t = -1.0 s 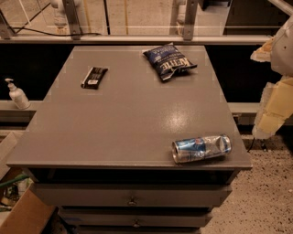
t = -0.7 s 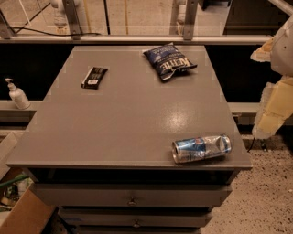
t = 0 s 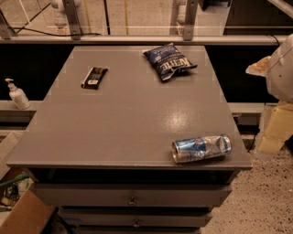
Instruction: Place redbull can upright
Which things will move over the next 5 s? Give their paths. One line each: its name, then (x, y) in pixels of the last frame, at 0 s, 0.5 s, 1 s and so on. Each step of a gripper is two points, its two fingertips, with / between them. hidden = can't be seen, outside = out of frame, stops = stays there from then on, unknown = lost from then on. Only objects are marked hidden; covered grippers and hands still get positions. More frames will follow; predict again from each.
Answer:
blue and silver Red Bull can: (201, 149) (201, 149) (201, 149) (201, 149) (201, 149) (201, 150) (201, 153) (193, 148) (180, 144) (161, 150) (168, 148)
robot gripper with yellow fingers: (263, 154)/(247, 71) (248, 173)/(229, 89) (230, 182)/(214, 103) (215, 188)/(203, 112) (205, 192)/(195, 117) (194, 183)/(190, 128) (188, 168)/(190, 141) (179, 164)/(181, 137) (166, 160)/(168, 133) (147, 164)/(150, 130) (154, 159)/(158, 128)

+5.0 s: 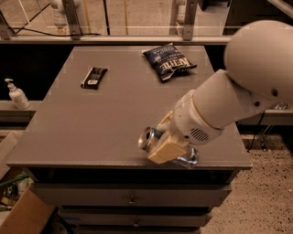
blue and silver Red Bull can: (168, 148) (180, 127) (189, 112) (196, 102) (196, 95) (196, 98) (195, 104) stops
robot gripper with yellow fingers: (154, 159)/(158, 128) (164, 133)/(171, 108) (173, 116)/(182, 95) (181, 102)/(191, 85) (183, 94)/(195, 80) (183, 95)/(196, 82) (182, 101)/(197, 89) (181, 102)/(197, 90) (180, 103)/(198, 91) (179, 114)/(204, 92) (177, 124)/(211, 92)

